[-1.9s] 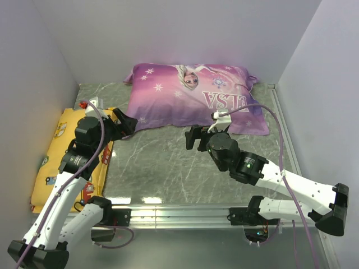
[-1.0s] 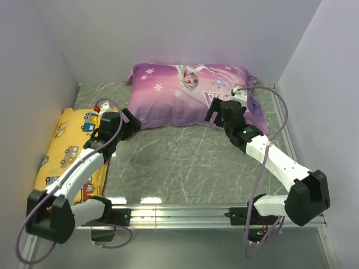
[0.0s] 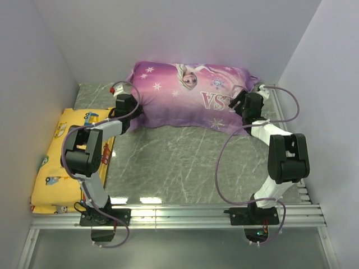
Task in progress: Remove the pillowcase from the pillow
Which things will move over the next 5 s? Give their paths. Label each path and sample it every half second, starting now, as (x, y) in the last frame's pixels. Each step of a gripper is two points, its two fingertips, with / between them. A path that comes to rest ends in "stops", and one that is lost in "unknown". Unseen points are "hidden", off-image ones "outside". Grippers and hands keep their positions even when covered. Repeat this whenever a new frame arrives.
purple and pink pillowcase: (192, 96) (195, 110) (194, 115) (189, 105) (187, 105) (185, 104) (184, 104) (178, 98) (176, 110) stops
robot's left gripper: (137, 110)/(142, 107) (142, 103)/(142, 103) (139, 71)/(139, 71) (140, 65)/(153, 59) (159, 80)/(178, 79) (170, 118)/(187, 118) (180, 105)/(180, 105) (170, 76)/(170, 76) (178, 69)/(178, 69) (178, 89)/(180, 88) (176, 90)/(186, 89)
robot's right gripper: (233, 101)/(244, 109) (246, 99)/(246, 99) (245, 99)/(245, 99) (226, 95)/(226, 95) (223, 94)/(223, 94) (224, 96)/(224, 96) (224, 97)/(224, 97) (224, 97)/(227, 100) (218, 115)/(224, 120) (232, 93)/(244, 101) (213, 114)/(227, 118)

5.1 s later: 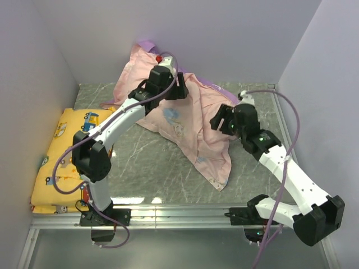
purple and pink pillowcase: (177, 112) (177, 112) (177, 112) (174, 113) (174, 113) (174, 113) (175, 114) (171, 115) (167, 116) stops
white pillow: hidden hidden (182, 109) (180, 111) (180, 112) (180, 112) (182, 112) (177, 112) (174, 113) stops
robot's left gripper: (175, 93)/(188, 92) (186, 118)/(202, 120) (181, 120)/(182, 120) (158, 122)/(158, 122) (163, 126)/(164, 126) (165, 123)/(165, 123) (161, 120)/(161, 120) (154, 119)/(168, 117) (176, 115)/(195, 117) (194, 120)/(212, 124) (199, 116)/(199, 116)
robot's right gripper: (212, 120)/(225, 124) (219, 131)/(221, 131) (234, 131)/(234, 131) (238, 135)/(238, 135) (223, 118)/(236, 122) (228, 114)/(232, 115) (235, 118)/(235, 118) (219, 122)/(219, 122) (216, 120)/(216, 120) stops

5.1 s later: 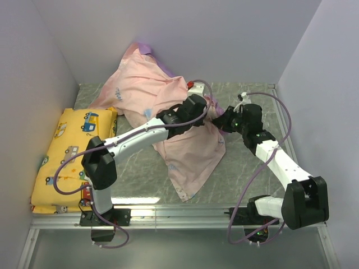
purple and pink pillowcase: (165, 115) (166, 116) (166, 116) (167, 116) (167, 113) (166, 109) (164, 109) (164, 108) (163, 107) (159, 99) (159, 100)
white pillow: (172, 113) (173, 113) (173, 113) (173, 113) (172, 109) (172, 105) (172, 103) (172, 100) (171, 99) (170, 89) (170, 91)
robot's left gripper: (199, 116)/(200, 116) (189, 106)/(207, 108) (197, 117)/(215, 120) (205, 115)/(206, 115) (195, 114)/(195, 114) (180, 109)/(180, 109) (198, 98)/(198, 98) (199, 91)/(199, 91) (196, 85)/(196, 85) (180, 55)/(180, 55) (181, 58)/(181, 58)
robot's right gripper: (214, 121)/(215, 121) (220, 126)/(220, 126) (221, 126)/(222, 126) (221, 125)/(222, 125) (231, 116)/(232, 117) (221, 122)/(224, 123) (215, 115)/(228, 117) (196, 134)/(209, 133) (197, 145)/(197, 145) (194, 165)/(194, 165) (189, 156)/(199, 155)

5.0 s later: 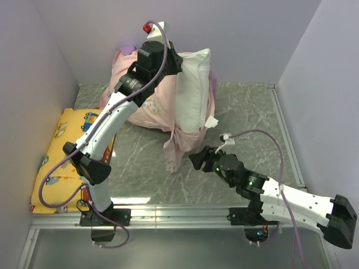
purple and pink pillowcase: (159, 100) (159, 100) (159, 100) (159, 101) (159, 102) (162, 107) (168, 111) (171, 114) (175, 116) stops
white pillow: (171, 91) (171, 91) (170, 91) (170, 93) (172, 99) (178, 108) (187, 116) (193, 120) (197, 120) stops
robot's left gripper: (181, 58)/(181, 58) (181, 59)/(181, 59) (181, 58)/(181, 58) (180, 58)/(180, 58) (183, 66)/(183, 66) (198, 80)/(198, 80) (216, 96)/(216, 96) (199, 87)/(217, 89) (165, 111)/(182, 111) (168, 111)/(179, 110) (168, 119)/(182, 117)
robot's right gripper: (190, 155)/(200, 155) (189, 146)/(199, 146) (193, 142)/(193, 142) (198, 153)/(198, 153) (197, 144)/(203, 145) (209, 132)/(221, 135) (202, 136)/(211, 138) (221, 141)/(221, 141) (225, 138)/(225, 138) stops

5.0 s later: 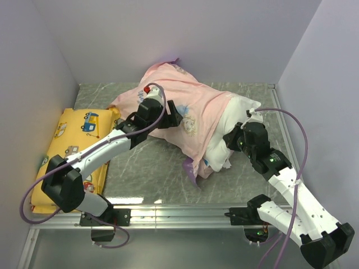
purple and pink pillowcase: (176, 116) (175, 116) (173, 114) (175, 112) (179, 116) (181, 120) (184, 123) (187, 124) (186, 125) (185, 128) (188, 130)
white pillow: (197, 120) (198, 120) (204, 118) (212, 122) (216, 132) (218, 140) (219, 142) (220, 144) (220, 146) (219, 150) (219, 151)
robot's left gripper: (168, 119)/(182, 117) (177, 120)/(182, 119) (156, 101)/(156, 101) (156, 107)/(156, 107) (174, 140)/(174, 140) (180, 150)/(180, 150) (174, 136)/(186, 133) (193, 95)/(212, 99) (195, 94)/(196, 95) (163, 76)/(175, 75) (194, 92)/(209, 98)
robot's right gripper: (225, 136)/(225, 136) (225, 136)/(225, 136) (233, 130)/(233, 130) (242, 129)/(242, 129) (241, 128)/(256, 133) (233, 133)/(240, 136) (233, 137)/(233, 137) (233, 137)/(233, 137) (235, 135)/(235, 135) (240, 133)/(240, 133) (240, 133)/(240, 133)

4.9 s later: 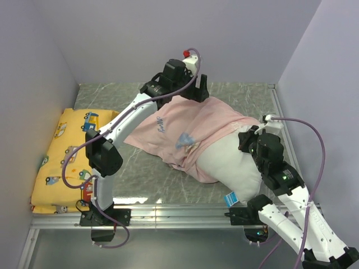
purple and pink pillowcase: (187, 130) (190, 130) (184, 129) (166, 128) (167, 129) (169, 130) (170, 128) (170, 124) (169, 127) (165, 144) (164, 152)
white pillow: (219, 151) (220, 151) (220, 146) (222, 138) (223, 139) (223, 137) (223, 137) (220, 138) (217, 143) (216, 146) (209, 139)
robot's left gripper: (193, 90)/(208, 96) (202, 100)/(214, 107) (187, 92)/(187, 92) (155, 86)/(155, 86) (158, 85)/(165, 84) (155, 81)/(174, 80) (167, 147)/(183, 148) (176, 135)/(176, 135) (143, 123)/(143, 123) (158, 120)/(158, 120) (170, 99)/(170, 99)
robot's right gripper: (240, 133)/(240, 133) (239, 133)/(239, 133) (241, 132)/(241, 132) (246, 128)/(246, 128) (237, 128)/(254, 132) (215, 137)/(234, 136) (208, 146)/(220, 145) (214, 138)/(214, 138) (228, 133)/(228, 133) (229, 127)/(229, 127) (193, 119)/(194, 118)

